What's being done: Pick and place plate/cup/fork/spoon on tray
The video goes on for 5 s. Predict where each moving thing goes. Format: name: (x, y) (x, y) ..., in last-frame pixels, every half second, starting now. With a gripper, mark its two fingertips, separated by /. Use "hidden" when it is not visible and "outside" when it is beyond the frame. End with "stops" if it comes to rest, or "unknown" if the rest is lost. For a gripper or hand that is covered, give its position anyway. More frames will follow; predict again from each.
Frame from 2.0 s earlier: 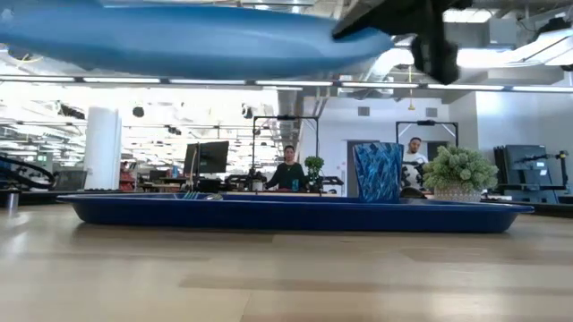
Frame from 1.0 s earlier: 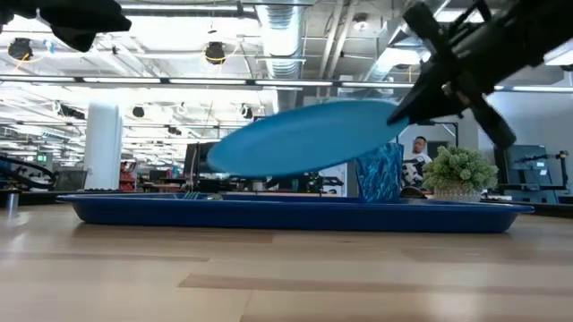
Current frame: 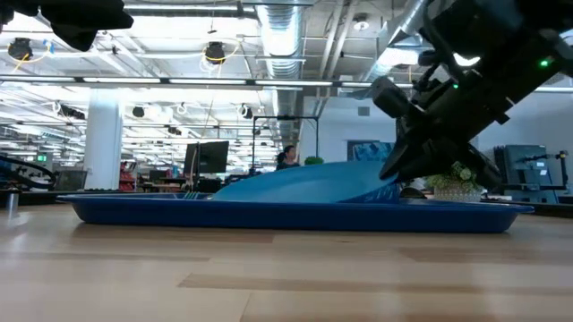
light blue plate: (303, 186) (307, 196) (304, 198) (291, 197) (296, 197) (301, 198) stops
robot's left gripper: (132, 21)/(123, 9) (132, 21)/(123, 9) (132, 24)/(124, 11) (167, 71)/(167, 70) (172, 73)/(172, 73) (170, 79)/(170, 79) stops
robot's right gripper: (376, 175)/(382, 179) (385, 196)/(391, 200) (378, 196)/(395, 204) (389, 198)/(395, 200) (368, 158)/(368, 158) (300, 170)/(301, 170) (295, 195)/(296, 195) (282, 189)/(283, 189) (288, 198)/(289, 198) (287, 199)/(288, 199) (291, 202)/(292, 202)

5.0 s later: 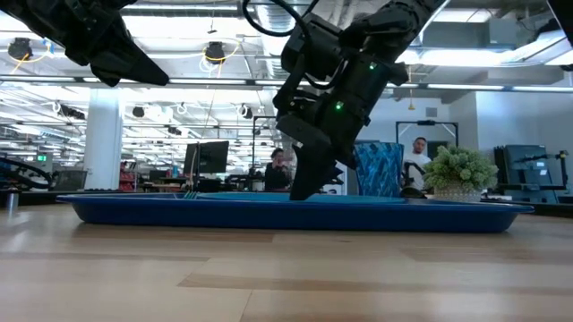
robot's left gripper: (168, 82)/(168, 82) (168, 82)/(168, 82) (168, 82)/(168, 82) (168, 82)/(168, 82) (167, 84)/(167, 84) (205, 143)/(205, 143) (229, 190)/(229, 190) (229, 201)/(229, 201) (235, 155)/(235, 155) (236, 142)/(236, 142) (236, 140)/(236, 140)
robot's right gripper: (291, 202)/(292, 202) (294, 201)/(294, 201) (299, 199)/(300, 199) (303, 198)/(304, 198) (294, 144)/(294, 144) (295, 117)/(295, 117) (295, 109)/(295, 109) (295, 108)/(295, 109) (363, 150)/(363, 150) (393, 204)/(393, 204) (377, 210)/(377, 210)

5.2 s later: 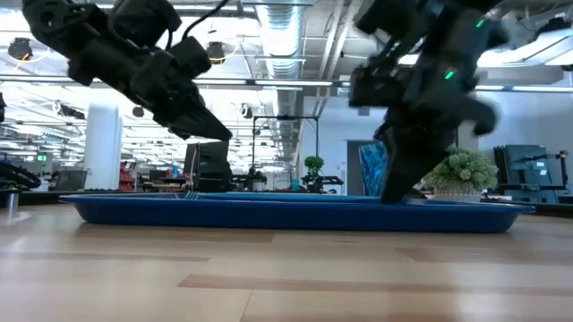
dark blue tray: (297, 213) (297, 213) (307, 214) (313, 215) stops
robot's left gripper: (229, 138)/(229, 138) (151, 141)/(151, 141) (147, 140)/(147, 140) (163, 124)/(163, 124) (192, 97)/(192, 97) (173, 97)/(173, 97) (157, 94)/(157, 94) (150, 78)/(150, 78) stops
robot's right gripper: (385, 204)/(385, 204) (471, 213)/(471, 213) (527, 221)/(527, 221) (469, 167)/(468, 167) (403, 110)/(403, 110) (430, 117)/(430, 117) (443, 108)/(443, 108) (436, 108)/(436, 109) stops

